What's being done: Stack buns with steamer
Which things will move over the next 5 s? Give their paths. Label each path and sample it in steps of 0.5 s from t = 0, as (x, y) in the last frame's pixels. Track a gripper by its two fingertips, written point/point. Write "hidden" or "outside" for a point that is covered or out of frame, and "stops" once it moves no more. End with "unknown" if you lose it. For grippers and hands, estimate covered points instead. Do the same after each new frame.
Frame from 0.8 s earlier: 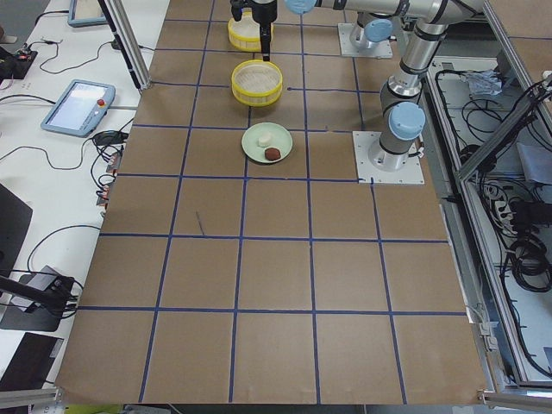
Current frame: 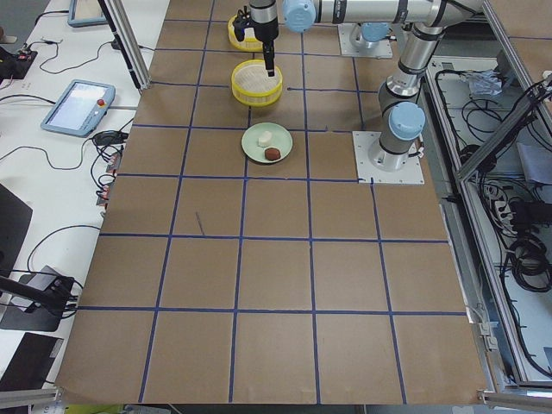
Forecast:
yellow steamer tier: (250, 32) (250, 32) (250, 32) (250, 32) (250, 32) (250, 31) (247, 25) (244, 24) (241, 25) (239, 34) (243, 49)
right gripper: (271, 77)/(270, 66) (267, 105)/(267, 96) (263, 133)/(263, 125) (259, 129)/(260, 121) (255, 113)/(256, 106) (252, 97)/(254, 91) (252, 84)/(257, 78) (252, 87)/(256, 80) (253, 95)/(256, 86) (257, 116)/(259, 106) (262, 140)/(266, 129)
left gripper: outside outside (251, 14)/(251, 8) (251, 14)/(251, 9) (252, 15)/(252, 11) (251, 15)/(251, 11) (249, 10)/(249, 6) (247, 9)/(247, 6) (246, 10)/(246, 7) (247, 19)/(248, 16) (253, 34)/(254, 31)

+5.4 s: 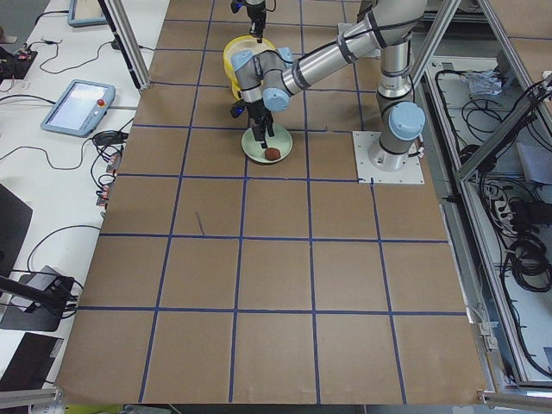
brown bun: (273, 154) (271, 150) (269, 147) (267, 142) (260, 119) (255, 104) hidden hidden hidden hidden hidden
yellow steamer tier: (249, 57) (251, 61) (253, 64) (255, 69) stops
right gripper: (264, 148)/(272, 136) (264, 146)/(270, 137) (264, 145)/(269, 137) (263, 142)/(267, 136) (257, 121)/(261, 114) (252, 98)/(258, 91) (252, 78)/(259, 71) (252, 73)/(259, 67) (250, 76)/(258, 69) (247, 81)/(254, 72) (246, 100)/(250, 90)
left gripper: (260, 42)/(260, 39) (261, 46)/(261, 42) (262, 49)/(262, 46) (263, 53)/(263, 49) (258, 46)/(261, 40) (254, 38)/(260, 33) outside outside outside outside outside

